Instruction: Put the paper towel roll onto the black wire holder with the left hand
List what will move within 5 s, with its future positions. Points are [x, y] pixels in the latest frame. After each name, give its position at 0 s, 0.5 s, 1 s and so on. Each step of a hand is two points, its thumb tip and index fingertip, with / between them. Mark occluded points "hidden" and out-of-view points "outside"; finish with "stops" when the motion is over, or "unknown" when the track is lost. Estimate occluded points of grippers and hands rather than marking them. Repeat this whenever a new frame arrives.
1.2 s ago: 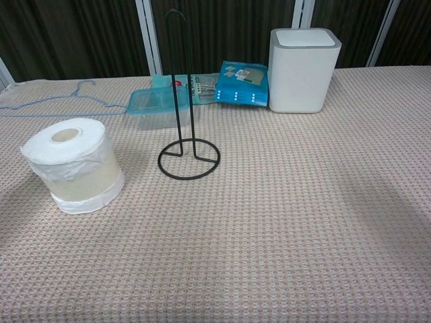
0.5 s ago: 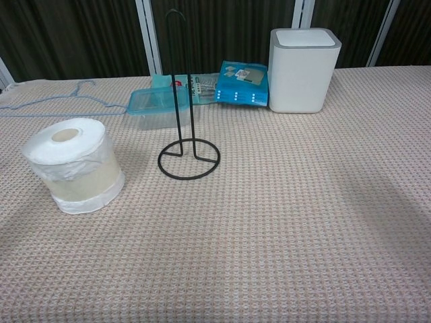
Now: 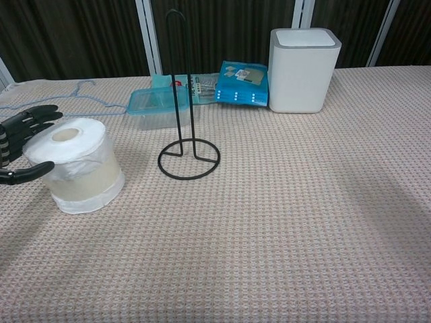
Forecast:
white paper towel roll: [75, 166] [78, 164] [75, 156] [64, 126] [37, 37] hidden [145, 0] [166, 0] [169, 4] [175, 60] [184, 136]
left robot hand: [53, 165]/[57, 107] [68, 162]/[69, 107] [63, 149]/[70, 103] [55, 136]/[69, 100] outside outside outside outside outside outside outside

